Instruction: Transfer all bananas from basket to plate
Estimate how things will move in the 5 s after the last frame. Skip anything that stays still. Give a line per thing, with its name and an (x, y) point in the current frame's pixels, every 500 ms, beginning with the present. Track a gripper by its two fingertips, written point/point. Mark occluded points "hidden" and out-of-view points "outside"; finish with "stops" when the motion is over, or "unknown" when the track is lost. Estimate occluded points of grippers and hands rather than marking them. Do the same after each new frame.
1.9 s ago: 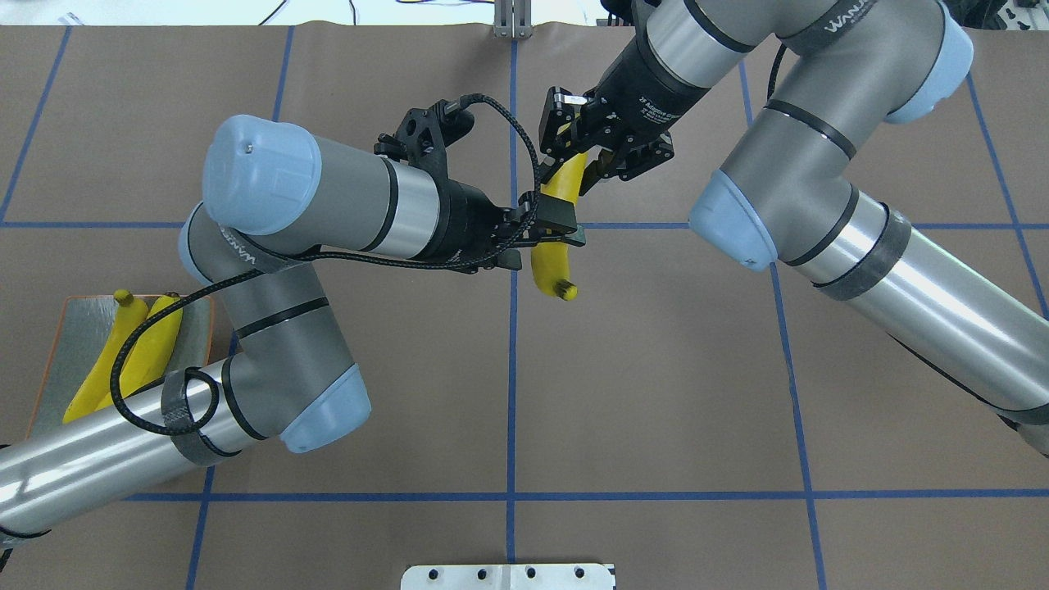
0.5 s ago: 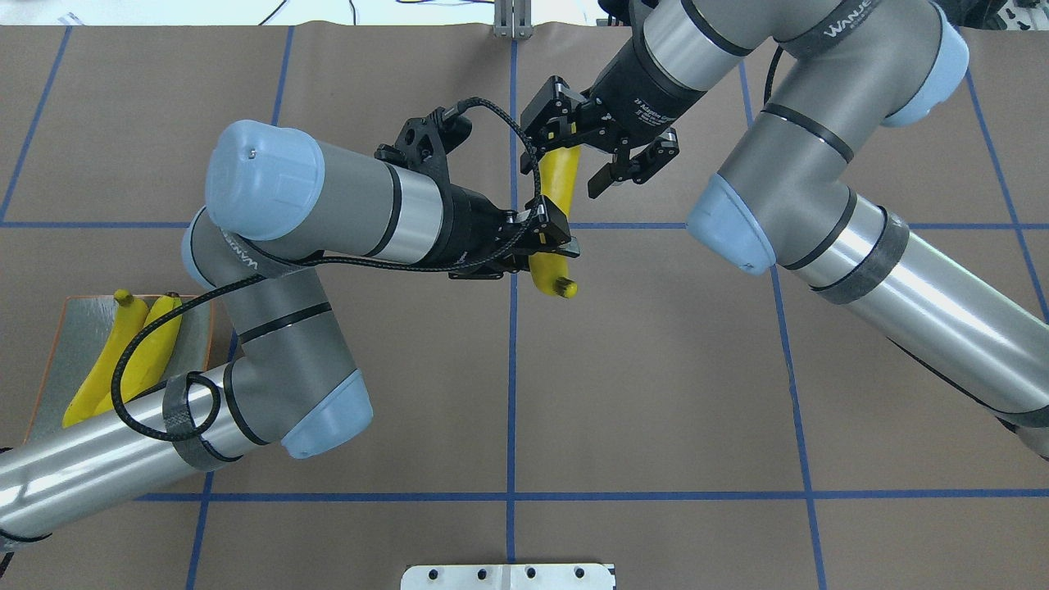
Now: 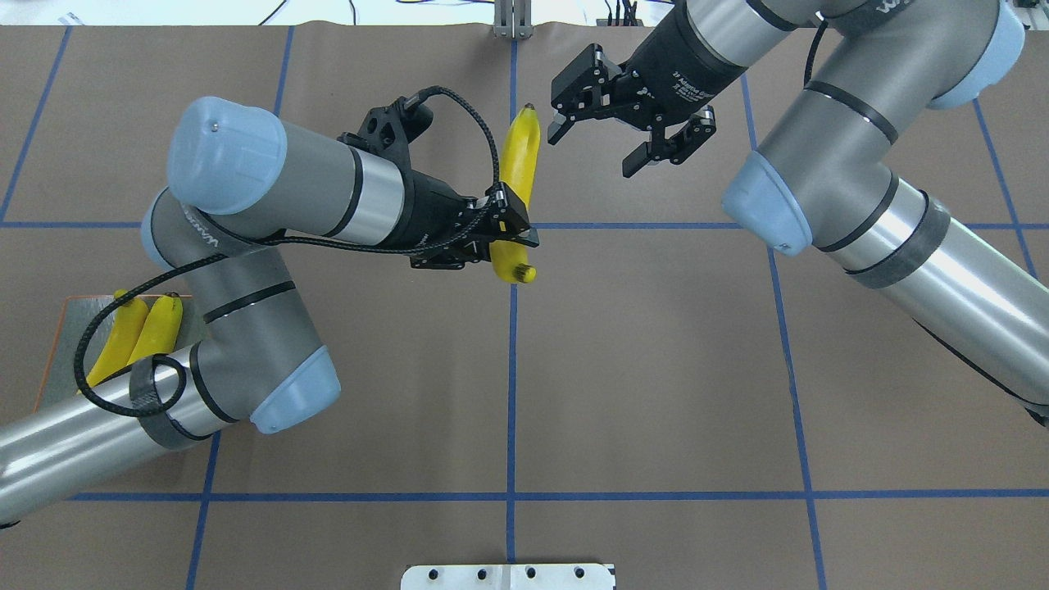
yellow banana: (516, 193) (380, 235) (284, 264) (226, 301) (168, 337) (164, 355) (164, 369) (158, 377) stops
robot's left gripper: (504, 255)/(532, 240) (374, 296)/(399, 281) (265, 324)/(289, 308) (182, 367)/(208, 353) (149, 396)/(176, 381) (147, 412)/(175, 398) (148, 420)/(177, 406) (128, 416)/(181, 389) (101, 339)/(154, 304) (65, 263)/(115, 234) (76, 241)/(126, 212)
robot's right gripper: (557, 139)/(625, 169) (637, 101)/(700, 136) (697, 97)/(756, 132) (762, 108)/(820, 137) (793, 116)/(850, 141) (803, 124)/(860, 148) (803, 127)/(861, 150) (804, 126)/(861, 150) (850, 129)/(907, 148) (1009, 182)/outside outside

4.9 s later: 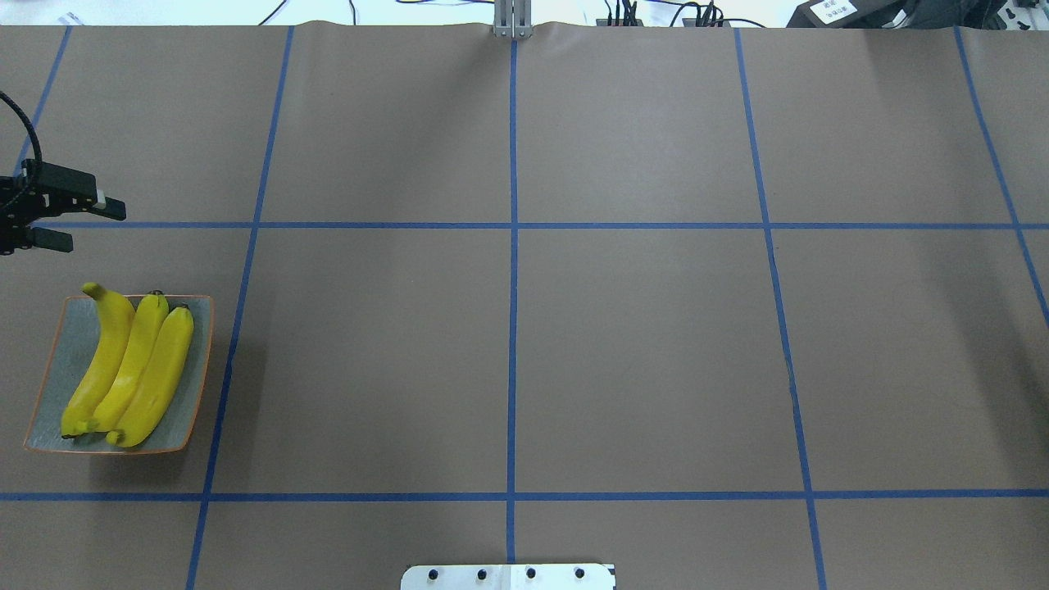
robot's left gripper: (74, 242)/(124, 214) (85, 233)/(134, 204) (87, 231)/(137, 203) (90, 232)/(139, 204) (92, 231)/(141, 203) (92, 231)/(142, 203) (93, 230)/(142, 202) (92, 230)/(142, 202) (92, 232)/(141, 204) (102, 221)/(151, 193) (155, 168)/(202, 142)
robot's right gripper: outside outside outside outside outside outside outside outside outside outside (1036, 101)/outside

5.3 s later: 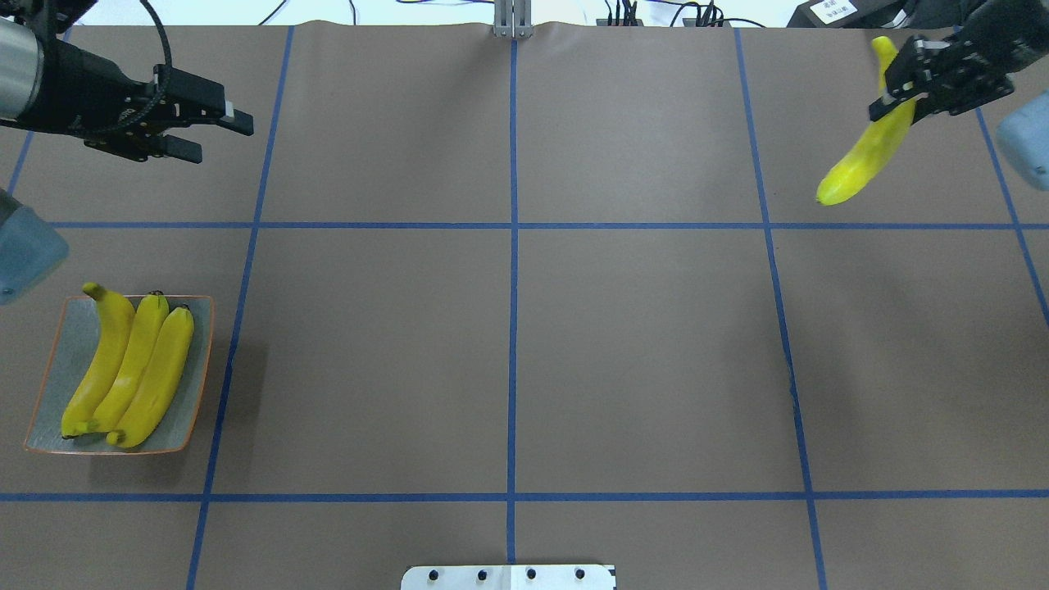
curved greenish-yellow banana: (874, 133) (710, 194) (618, 227) (572, 249) (556, 255) (542, 249) (537, 254) stops
robot's left gripper: (208, 154)/(256, 130) (291, 173)/(341, 154) (374, 211)/(426, 198) (421, 237)/(474, 225) (458, 255)/(512, 239) (479, 278)/(533, 264) (493, 294)/(548, 281) (506, 299)/(553, 290) (519, 304)/(549, 298) (522, 311)/(553, 305) (526, 314)/(552, 309)
robot's right gripper: (859, 121)/(883, 128) (697, 180)/(722, 186) (610, 209)/(636, 212) (566, 228)/(593, 229) (552, 234)/(579, 235) (537, 227)/(565, 229) (532, 232)/(561, 234) stops

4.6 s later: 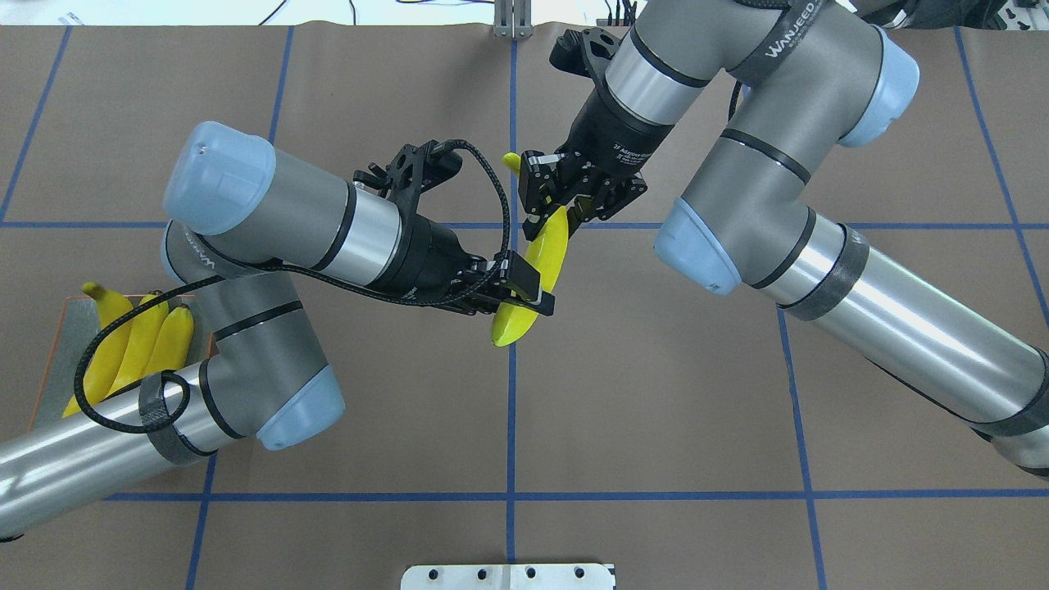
curved greenish-yellow banana: (534, 259) (533, 261) (526, 254) (473, 215) (323, 183) (213, 187) (154, 239) (49, 246) (18, 287) (24, 311) (40, 332)
robot's left gripper: (523, 312)/(553, 306) (527, 316)/(552, 309) (527, 317)/(552, 309) (473, 277)/(496, 267) (319, 213)/(339, 199) (228, 255)/(247, 241) (169, 293)/(190, 282) (46, 302)/(70, 296) outside/(24, 341) (4, 369)/(32, 370) (26, 388)/(53, 391)
robot's right gripper: (530, 236)/(558, 238) (527, 239)/(559, 241) (514, 231)/(580, 238) (547, 192)/(611, 204) (606, 151)/(668, 168) (630, 145)/(691, 162) (645, 150)/(706, 165) (647, 157)/(707, 171) stops

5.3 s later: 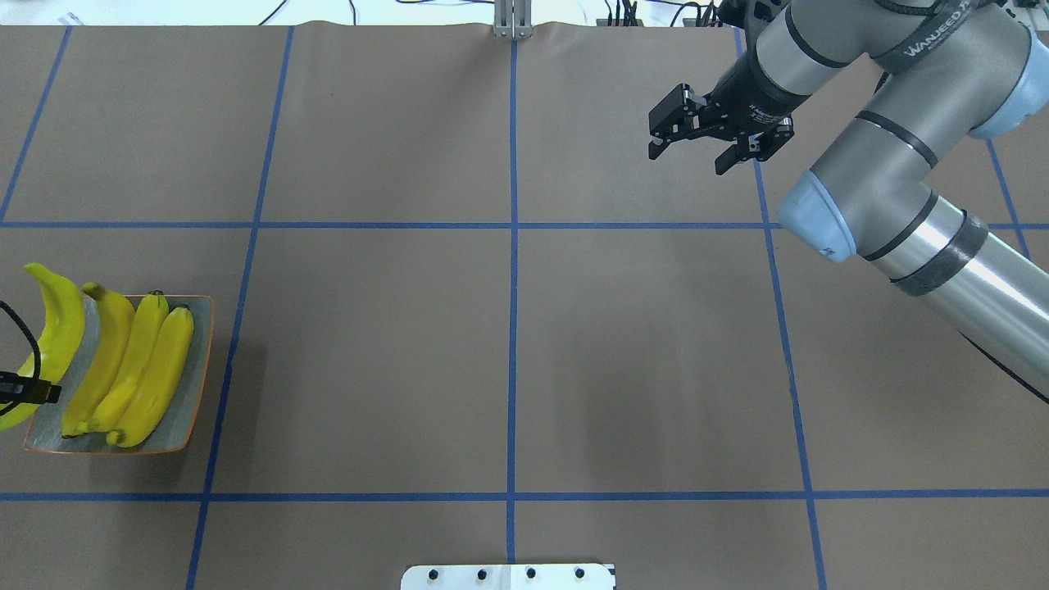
curved greenish-yellow banana: (51, 346) (57, 343) (57, 340) (66, 355) stops
robot's left gripper: (28, 391)/(56, 394) (35, 387)/(63, 390) (35, 385)/(63, 388) (21, 373)/(66, 378) (20, 355)/(87, 363) (49, 309)/(117, 311) (46, 242)/(118, 252) outside/(48, 185) outside outside outside
robot's right gripper: (654, 156)/(714, 169) (654, 156)/(715, 169) (653, 156)/(714, 170) (653, 157)/(714, 171) (661, 151)/(722, 165) (720, 134)/(780, 147) (855, 151)/(913, 152) (1031, 182)/outside outside outside outside

